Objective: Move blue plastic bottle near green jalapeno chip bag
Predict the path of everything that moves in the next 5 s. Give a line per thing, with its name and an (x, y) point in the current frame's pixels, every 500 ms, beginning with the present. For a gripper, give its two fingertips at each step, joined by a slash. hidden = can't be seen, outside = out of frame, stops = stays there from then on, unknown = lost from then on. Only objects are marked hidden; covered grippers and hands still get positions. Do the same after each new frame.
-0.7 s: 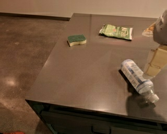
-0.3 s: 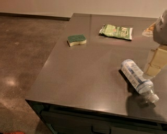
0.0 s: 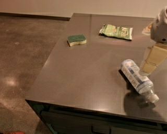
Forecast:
clear plastic bottle with blue label: (138, 79) (138, 79) (138, 79) (138, 79) (138, 79) (138, 79) (138, 79) (138, 79) (139, 77) (138, 73) (130, 63)
robot gripper: (143, 74)/(143, 32) (135, 72)/(143, 33) (128, 70)/(143, 34) (124, 70)/(143, 37) (122, 71)/(144, 41) (124, 75)/(147, 46) (127, 78)/(151, 52) (128, 80)/(150, 59) (130, 77)/(144, 66) (130, 73)/(138, 66) (123, 64)/(130, 57)

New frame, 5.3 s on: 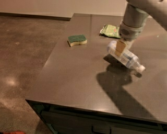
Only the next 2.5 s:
clear plastic bottle with blue label: (124, 56) (123, 46) (124, 38) (126, 38) stops
robot gripper: (117, 56)/(125, 51) (116, 46)/(123, 41) (117, 39)/(124, 34) (119, 38)/(126, 33) (120, 37)/(127, 32) (120, 37)/(128, 32)

